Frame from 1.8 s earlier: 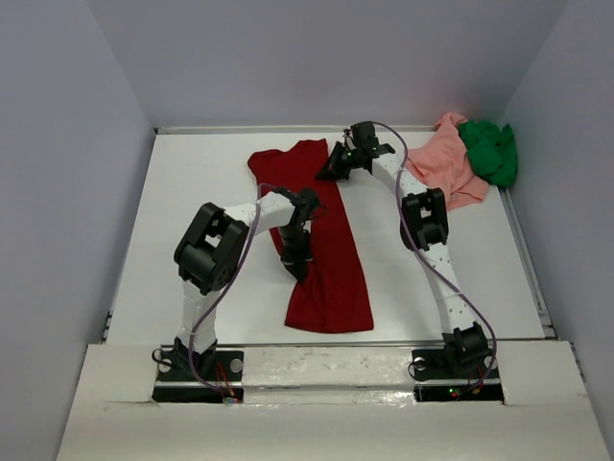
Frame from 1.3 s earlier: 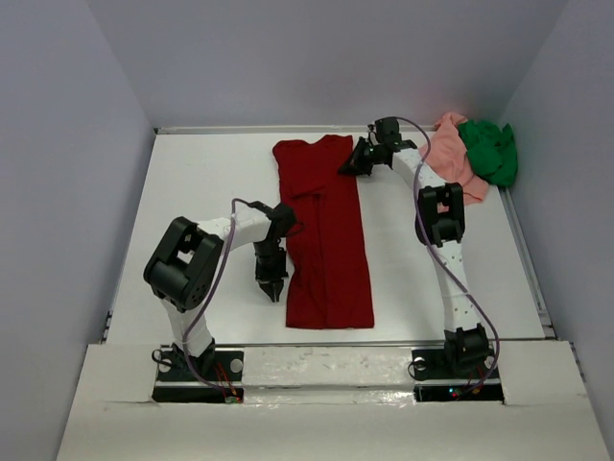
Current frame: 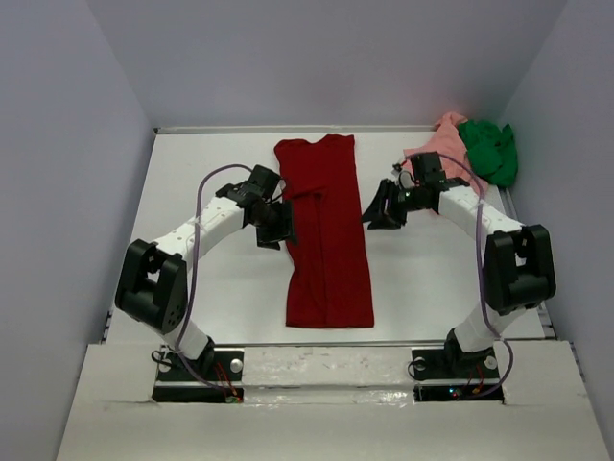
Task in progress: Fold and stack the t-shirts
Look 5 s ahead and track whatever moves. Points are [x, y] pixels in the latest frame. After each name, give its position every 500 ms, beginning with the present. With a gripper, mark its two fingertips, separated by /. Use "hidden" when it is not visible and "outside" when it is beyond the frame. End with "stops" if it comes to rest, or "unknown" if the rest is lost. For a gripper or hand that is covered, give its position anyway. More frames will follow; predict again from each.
robot's left gripper: [282, 248]/[298, 244] [286, 258]/[302, 256] [285, 276]/[301, 274] [277, 313]/[294, 307] [287, 335]/[304, 329] [282, 331]/[300, 323] [280, 320]/[297, 310] [284, 326]/[300, 317] [288, 322]/[302, 315] [284, 328]/[284, 328] [275, 333]/[292, 323]
robot's right gripper: [360, 221]/[368, 227] [368, 252]/[377, 258] [373, 280]/[383, 287] [377, 303]/[388, 309] [377, 316]/[387, 323] [368, 315]/[378, 322] [367, 322]/[367, 322] stops

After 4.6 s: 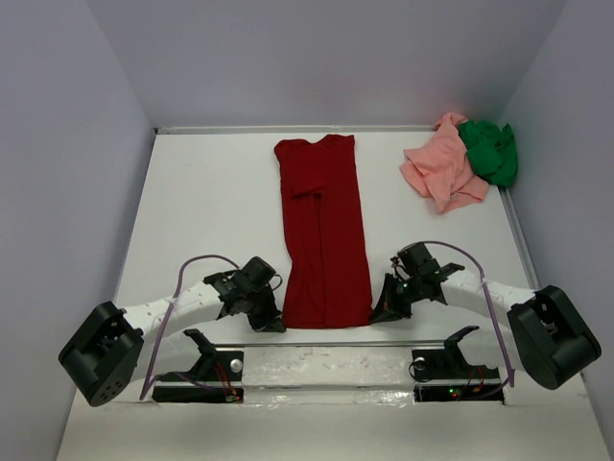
red t-shirt: [324, 233] [324, 233] [324, 233] [324, 233] [324, 236] [325, 241] [325, 244] [324, 236] [323, 228] [321, 216] [317, 210]
robot's left gripper: [284, 328]/[284, 328] [272, 332]/[296, 318] [274, 328]/[297, 316] [287, 321]/[293, 318] [289, 321]/[289, 321] [287, 326]/[287, 326] [291, 331]/[292, 330] [294, 321]/[295, 320] [296, 299]/[296, 299] [285, 271]/[285, 271] [276, 240]/[276, 240]
robot's right gripper: [369, 321]/[369, 321] [371, 322]/[371, 322] [371, 321]/[371, 321] [371, 321]/[371, 321] [372, 320]/[372, 320] [377, 326]/[377, 326] [379, 327]/[379, 327] [374, 302]/[374, 302] [373, 289]/[373, 289] [367, 268]/[367, 268] [363, 235]/[363, 235]

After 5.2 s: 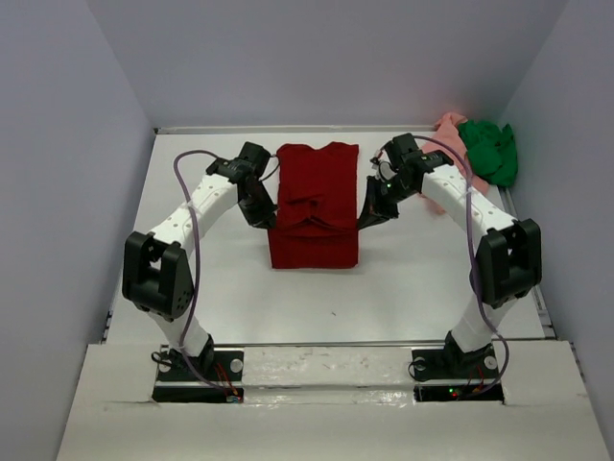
robot's left gripper: [273, 227]/[273, 227] [273, 216]/[273, 216] [274, 204]/[274, 204] [276, 204]/[276, 204] [278, 207]/[278, 207] [283, 199]/[283, 199] [272, 202]/[291, 195] [263, 189]/[283, 181] [278, 236]/[278, 236] [291, 226]/[291, 226] [299, 234]/[299, 234]
robot's right gripper: [359, 227]/[359, 227] [355, 216]/[355, 216] [355, 206]/[355, 206] [356, 207]/[356, 207] [355, 210]/[355, 210] [357, 207]/[357, 207] [354, 197]/[361, 199] [358, 197]/[358, 197] [335, 221]/[335, 221] [316, 223]/[316, 223] [312, 218]/[312, 218]

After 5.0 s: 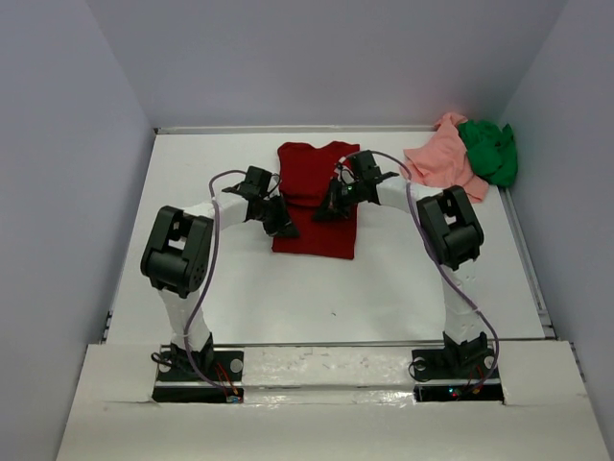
robot's left gripper: [299, 234]/[299, 234] [301, 239]/[301, 239] [300, 239]/[300, 239] [300, 240]/[300, 240] [285, 197]/[293, 194] [256, 242]/[274, 234] [259, 243]/[276, 235] [260, 246]/[277, 238] [260, 247]/[277, 239] [265, 247]/[279, 241] [282, 250]/[282, 250]
robot's right gripper: [312, 218]/[312, 218] [306, 217]/[306, 217] [302, 203]/[302, 203] [316, 167]/[316, 167] [338, 192]/[354, 202] [352, 256]/[369, 270] [350, 252]/[362, 263] [343, 249]/[352, 257] [348, 254]/[348, 254] stops

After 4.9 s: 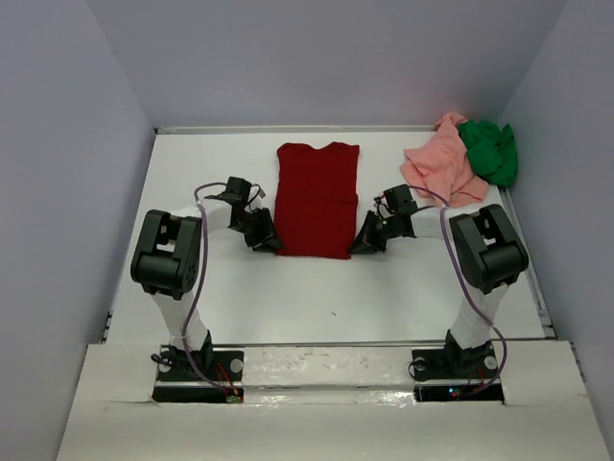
red t-shirt: [317, 202] [316, 203] [319, 229] [329, 258] [329, 249] [326, 238] [322, 231] [320, 227] [319, 224] [322, 220] [322, 217]
robot's left gripper: [278, 251]/[284, 248] [282, 252]/[282, 252] [289, 284]/[289, 284] [299, 318]/[299, 318] [309, 295]/[309, 295] [291, 270]/[291, 270] [279, 246]/[279, 246] [277, 231]/[277, 231] [278, 213]/[278, 213] [286, 193]/[286, 193] [290, 190]/[290, 190]
robot's right gripper: [347, 251]/[347, 251] [350, 254]/[350, 254] [364, 280]/[364, 280] [378, 310]/[378, 310] [381, 295]/[381, 295] [376, 265]/[376, 265] [367, 240]/[367, 240] [361, 226]/[361, 226] [362, 212]/[362, 212] [366, 201]/[366, 201] [364, 198]/[364, 198]

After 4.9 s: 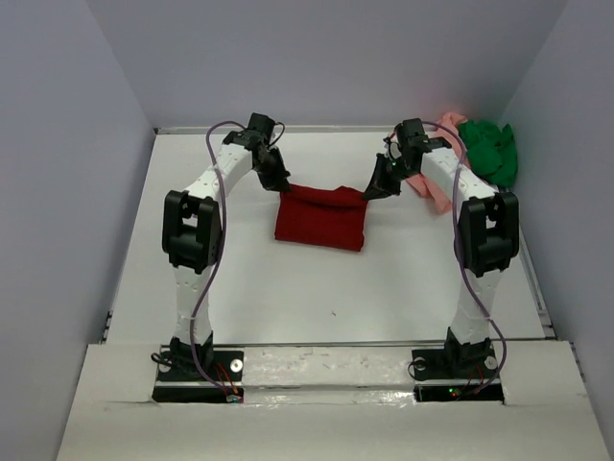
robot's left gripper: [290, 190]/[290, 190] [290, 190]/[290, 190] [284, 190]/[295, 186] [281, 184]/[292, 179] [288, 193]/[288, 193] [305, 200]/[305, 200] [310, 220]/[310, 220] [311, 226]/[311, 226] [309, 232]/[309, 232] [307, 234]/[307, 234] [305, 229]/[305, 229]
robot's right gripper: [364, 199]/[364, 199] [363, 197]/[363, 197] [361, 194]/[367, 197] [362, 189]/[368, 192] [354, 199]/[354, 199] [332, 211]/[332, 211] [327, 206]/[327, 206] [314, 212]/[314, 212] [309, 215]/[309, 215] [296, 177]/[296, 177] [325, 155]/[325, 155]

